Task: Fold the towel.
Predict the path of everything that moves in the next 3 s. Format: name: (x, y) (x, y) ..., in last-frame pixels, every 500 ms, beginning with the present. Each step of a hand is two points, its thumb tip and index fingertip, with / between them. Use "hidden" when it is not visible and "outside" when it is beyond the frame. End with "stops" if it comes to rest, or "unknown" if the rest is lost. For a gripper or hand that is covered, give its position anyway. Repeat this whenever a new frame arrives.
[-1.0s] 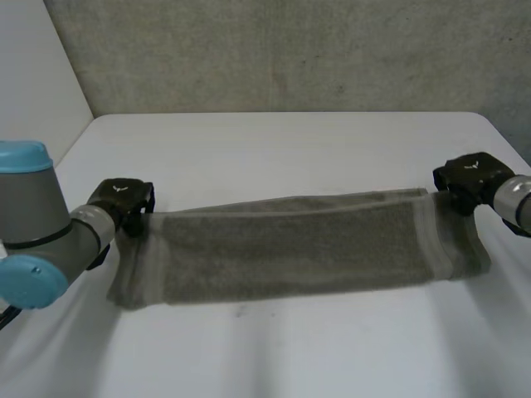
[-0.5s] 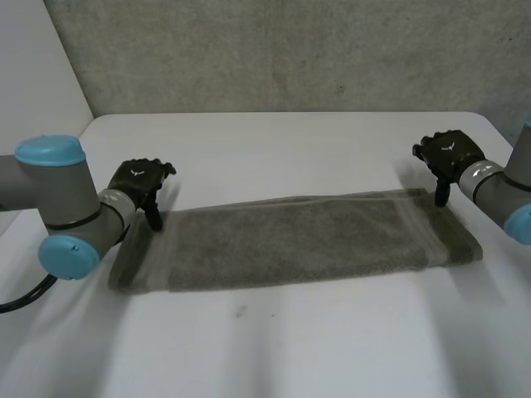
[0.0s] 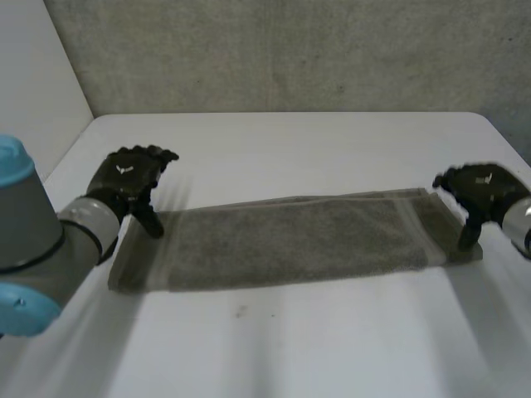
gray towel: (291, 240) (300, 240) (308, 246) (316, 252) (322, 257) stops
left robot hand: (158, 235)/(177, 158) (164, 250)/(183, 171) (172, 250)/(192, 170) (180, 251)/(201, 170) (186, 252)/(208, 170) (185, 257)/(207, 173) (186, 258)/(207, 174)
right robot hand: (463, 247)/(435, 184) (495, 247)/(475, 218) (464, 257)/(445, 228) (434, 268)/(414, 238) (407, 275)/(385, 243) (401, 272)/(377, 235) (424, 271)/(404, 235)

